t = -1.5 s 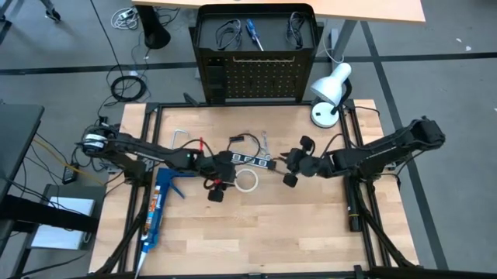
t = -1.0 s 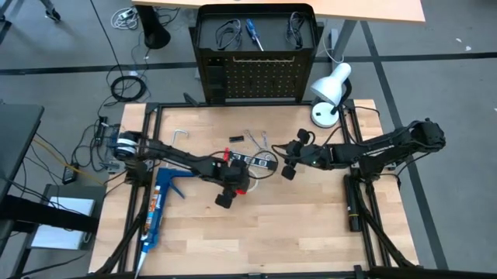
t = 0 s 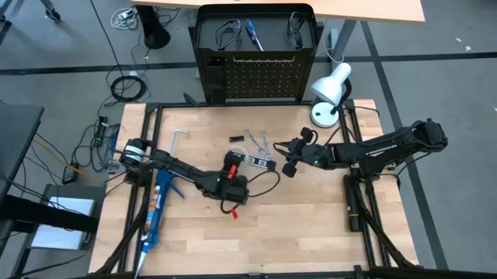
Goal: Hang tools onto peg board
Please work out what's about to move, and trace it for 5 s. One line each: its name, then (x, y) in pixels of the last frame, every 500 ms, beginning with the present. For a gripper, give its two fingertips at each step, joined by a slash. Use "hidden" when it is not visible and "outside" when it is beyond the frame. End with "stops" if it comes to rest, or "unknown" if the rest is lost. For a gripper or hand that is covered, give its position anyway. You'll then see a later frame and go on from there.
white tape roll: (237, 158) (220, 134) (203, 110) (218, 116) (247, 130) (251, 127) (231, 108) (216, 93) (215, 91) (214, 88) (214, 86)
robot's left gripper: (234, 163)/(234, 164) (225, 136)/(225, 137) (206, 116)/(206, 117) (206, 117)/(206, 118) (255, 150)/(255, 151) (242, 124)/(243, 126) (220, 105)/(220, 106) (217, 102)/(218, 103) (216, 99)/(216, 100) (214, 96)/(214, 97) (214, 95)/(214, 96)
robot's right gripper: (278, 149)/(281, 143) (277, 148)/(280, 142) (276, 151)/(279, 145) (275, 150)/(278, 144) (286, 147)/(289, 141) (291, 147)/(294, 142) (288, 147)/(290, 142) stops

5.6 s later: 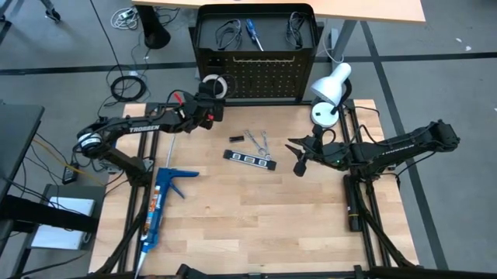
black and silver spirit level: (249, 160) (249, 160) (249, 160) (249, 160) (249, 160) (249, 160) (249, 160) (249, 160) (248, 159) (245, 150) (222, 130)
robot's left gripper: (215, 97)/(215, 98) (214, 95)/(214, 98) (212, 96)/(212, 101) (227, 130)/(226, 135) (235, 154)/(234, 161) (246, 152)/(245, 162) (241, 151)/(238, 163) (238, 152)/(235, 164) (235, 153)/(233, 160) (224, 143)/(223, 151) (202, 127)/(202, 134)

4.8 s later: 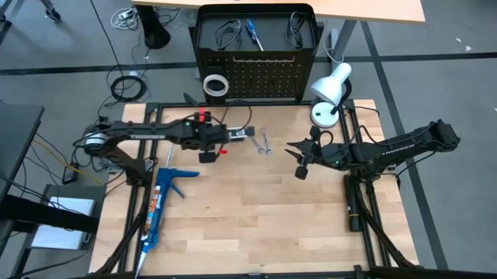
black and silver spirit level: (228, 134) (214, 124) (216, 109) (215, 101) stops
robot's left gripper: (210, 131)/(211, 139) (200, 120)/(200, 127) (201, 106)/(202, 113) (200, 98)/(201, 105) (200, 97)/(201, 104) (198, 99)/(199, 106) (198, 98)/(199, 105) (198, 97)/(199, 104) (201, 95)/(201, 103) stops

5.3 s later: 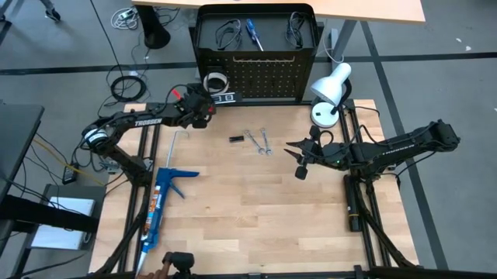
robot's left gripper: (203, 95)/(204, 105) (204, 95)/(205, 104) (204, 97)/(205, 109) (202, 95)/(203, 107) (198, 98)/(199, 109) (191, 99)/(194, 111) (187, 102)/(190, 112) (220, 123)/(225, 132) (243, 152)/(247, 164) stops
robot's right gripper: (284, 149)/(286, 144) (284, 149)/(286, 144) (284, 149)/(286, 144) (284, 149)/(286, 144) (284, 149)/(286, 144) (284, 149)/(286, 144) (284, 150)/(287, 144) (284, 147)/(286, 143) (288, 151)/(290, 147) (285, 150)/(287, 147) (282, 158)/(284, 155)

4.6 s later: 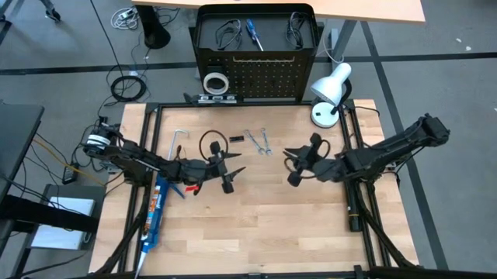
robot's left gripper: (242, 155)/(246, 167) (241, 152)/(246, 164) (240, 149)/(245, 161) (240, 149)/(245, 160) (240, 149)/(245, 161) (240, 146)/(245, 158) (244, 137)/(250, 149) (246, 136)/(251, 148) (235, 132)/(241, 144) stops
robot's right gripper: (282, 153)/(284, 150) (283, 159)/(285, 155) (289, 164)/(294, 158) (289, 165)/(293, 159) (287, 167)/(291, 160) (277, 168)/(281, 162) (276, 157)/(281, 152) (276, 153)/(282, 148) (277, 151)/(283, 146) (276, 149)/(281, 145) (273, 152)/(278, 147)

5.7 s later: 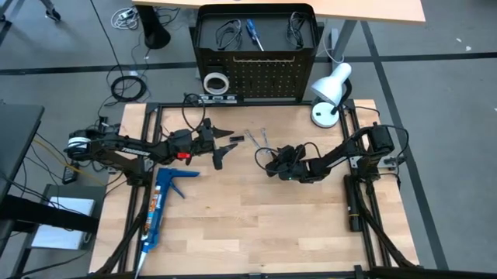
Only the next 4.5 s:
small silver wrench: (266, 142) (266, 142) (266, 142) (266, 142) (265, 146) (265, 150) (265, 153) stops
robot's left gripper: (234, 133)/(238, 144) (231, 133)/(235, 145) (232, 133)/(236, 144) (232, 133)/(236, 144) (233, 133)/(237, 145) (234, 135)/(237, 147) (247, 145)/(248, 157) (262, 143)/(263, 154) (256, 138)/(258, 149) (256, 135)/(258, 144)
robot's right gripper: (271, 152)/(277, 149) (271, 153)/(277, 149) (267, 153)/(274, 147) (265, 152)/(273, 146) (267, 154)/(272, 148) (266, 159)/(270, 153) (269, 167)/(271, 160) (271, 170)/(273, 163) (271, 170)/(274, 164) (271, 166)/(274, 160)

